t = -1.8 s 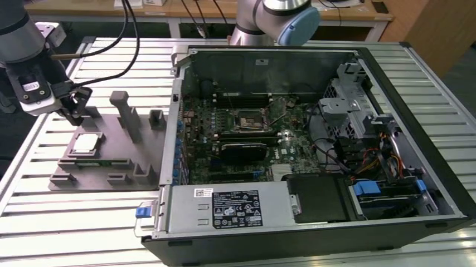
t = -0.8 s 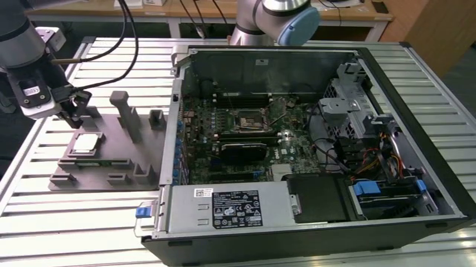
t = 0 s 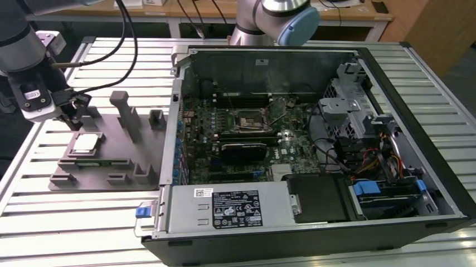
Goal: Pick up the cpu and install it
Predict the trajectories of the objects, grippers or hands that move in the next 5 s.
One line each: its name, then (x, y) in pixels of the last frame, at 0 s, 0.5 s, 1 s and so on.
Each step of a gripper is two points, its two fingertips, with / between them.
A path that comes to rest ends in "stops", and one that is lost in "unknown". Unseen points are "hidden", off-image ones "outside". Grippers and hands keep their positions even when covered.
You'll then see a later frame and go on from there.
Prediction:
gripper: (81, 130)/(81, 130) (82, 132)/(82, 132) (83, 133)/(82, 133) (84, 134)/(83, 134) (85, 135)/(85, 135) (86, 137)/(86, 137) (87, 139)/(87, 139) (89, 140)/(89, 140) (89, 140)/(89, 140) (92, 140)/(86, 140) (96, 140)/(82, 140)

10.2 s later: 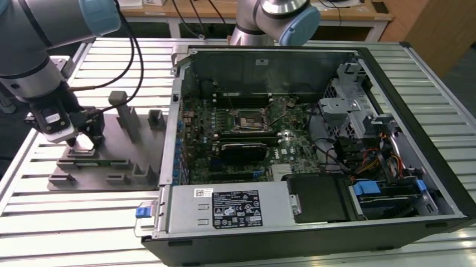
silver square CPU: (85, 143) (84, 143) (84, 143) (84, 143) (83, 142) (83, 141) (81, 139) (79, 137) (77, 134) (75, 132) (74, 130)
gripper: (100, 145)/(79, 145) (100, 146)/(79, 146) (100, 146)/(79, 146) (100, 146)/(79, 146) (99, 145)/(79, 145) (98, 144)/(78, 144) (97, 142)/(76, 142) (95, 140)/(75, 140) (94, 138)/(73, 138) (93, 136)/(72, 136) (92, 134)/(70, 134)

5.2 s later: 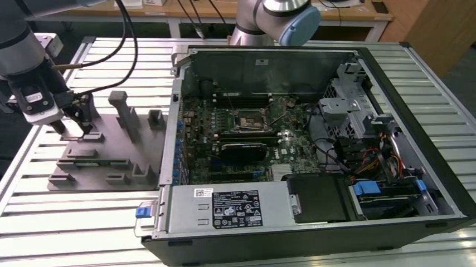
silver square CPU: (73, 129) (71, 127) (70, 125) (68, 123) (66, 121) (64, 119) (63, 117) (61, 114) (59, 112) (57, 109) (55, 107)
gripper: (91, 133)/(69, 133) (90, 131)/(68, 132) (88, 130)/(66, 130) (87, 128)/(65, 128) (86, 126)/(63, 126) (85, 124)/(62, 124) (83, 122)/(60, 122) (82, 120)/(59, 120) (80, 118)/(57, 118) (79, 116)/(55, 116) (77, 113)/(53, 113)

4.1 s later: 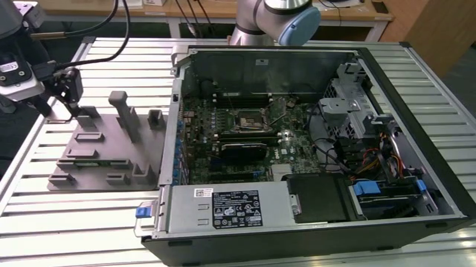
silver square CPU: (59, 111) (57, 109) (55, 106) (53, 104) (51, 101) (48, 98) (45, 95) (42, 91) (39, 87) (35, 82) (31, 77)
gripper: (80, 117)/(57, 118) (78, 115)/(55, 115) (77, 113)/(53, 113) (75, 110)/(51, 110) (73, 107)/(48, 107) (71, 104)/(46, 104) (69, 101)/(43, 101) (66, 97)/(40, 97) (64, 94)/(37, 94) (61, 89)/(34, 89) (58, 84)/(30, 84)

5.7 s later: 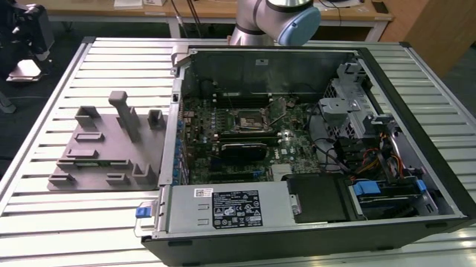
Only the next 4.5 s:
silver square CPU: (25, 70) (22, 65) (19, 60) (16, 55) (12, 50) (8, 44) (5, 40) (9, 40) (16, 40) (23, 41)
gripper: (53, 78)/(25, 77) (50, 73)/(21, 73) (47, 69)/(18, 68) (45, 65)/(15, 65) (42, 60)/(11, 60) (38, 55)/(7, 55) (36, 52)/(5, 52) (38, 52)/(7, 51) (47, 52)/(16, 52) (58, 52)/(27, 52)

